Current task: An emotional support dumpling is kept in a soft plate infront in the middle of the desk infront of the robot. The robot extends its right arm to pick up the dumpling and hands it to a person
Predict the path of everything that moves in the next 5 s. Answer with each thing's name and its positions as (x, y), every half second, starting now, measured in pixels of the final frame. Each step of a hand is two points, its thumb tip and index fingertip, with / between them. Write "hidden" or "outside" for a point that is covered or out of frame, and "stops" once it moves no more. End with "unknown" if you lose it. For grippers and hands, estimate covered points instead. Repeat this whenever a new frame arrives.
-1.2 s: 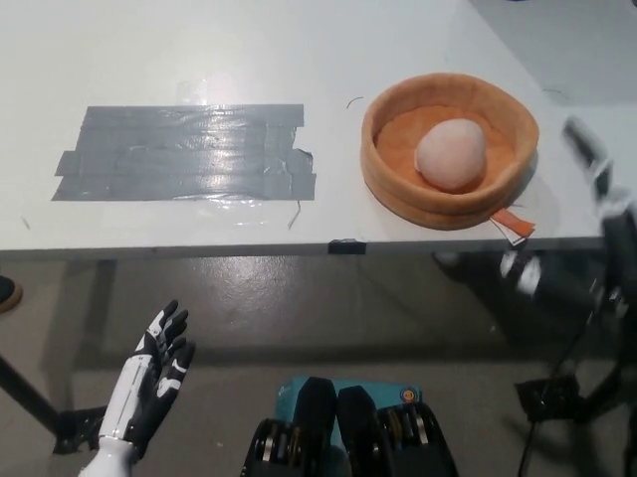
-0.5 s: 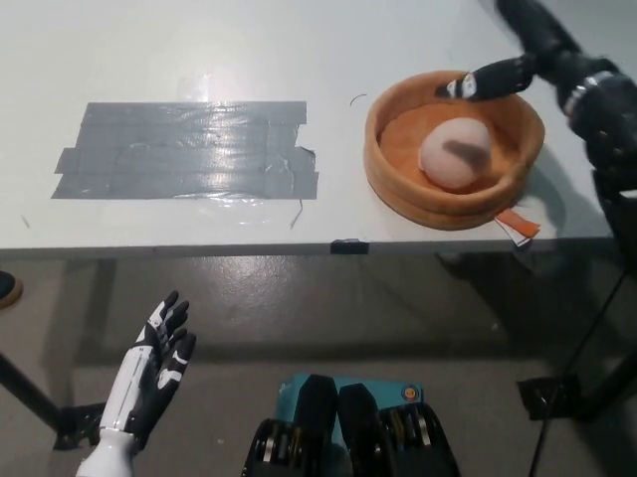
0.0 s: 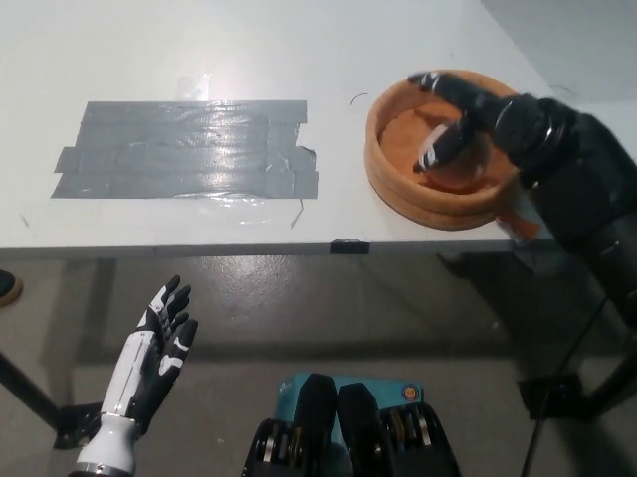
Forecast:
pale pink plush dumpling: (453, 153) (457, 154) (466, 157) (472, 147) (452, 68) hidden hidden (395, 39) hidden hidden hidden
left white and black robot hand: (194, 321)/(177, 276) (193, 320)/(176, 276) (192, 310)/(176, 266) (191, 299)/(176, 254) (193, 291)/(178, 244) (193, 291)/(178, 244) (194, 291)/(179, 245) (193, 291)/(179, 245) (192, 290)/(179, 244) (195, 294)/(180, 249) (195, 300)/(182, 260)
right black robot hand: (415, 169)/(409, 79) (437, 188)/(423, 110) (446, 185)/(442, 118) (446, 165)/(456, 108) (403, 60)/(423, 4) (360, 0)/(391, 0) (348, 25)/(377, 0) (344, 39)/(374, 0) (330, 9)/(377, 0) (360, 46)/(414, 7) (397, 248)/(444, 127)
human hand: outside outside outside (349, 3)/(383, 44) (338, 22)/(374, 81) (333, 18)/(373, 80) (330, 13)/(367, 77) (336, 17)/(368, 69) (344, 33)/(374, 49) outside outside

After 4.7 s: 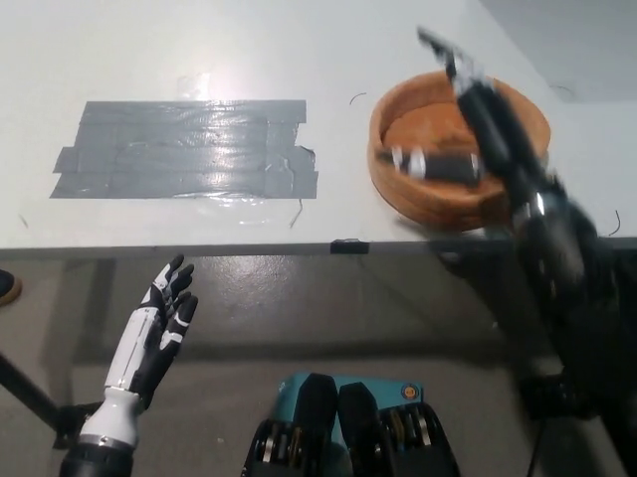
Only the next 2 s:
left white and black robot hand: (194, 297)/(181, 255) (196, 303)/(182, 263) (202, 311)/(187, 269) stops
right black robot hand: (377, 155)/(419, 31) (414, 329)/(466, 211) (463, 339)/(525, 217) (460, 341)/(508, 247) (456, 342)/(503, 248)

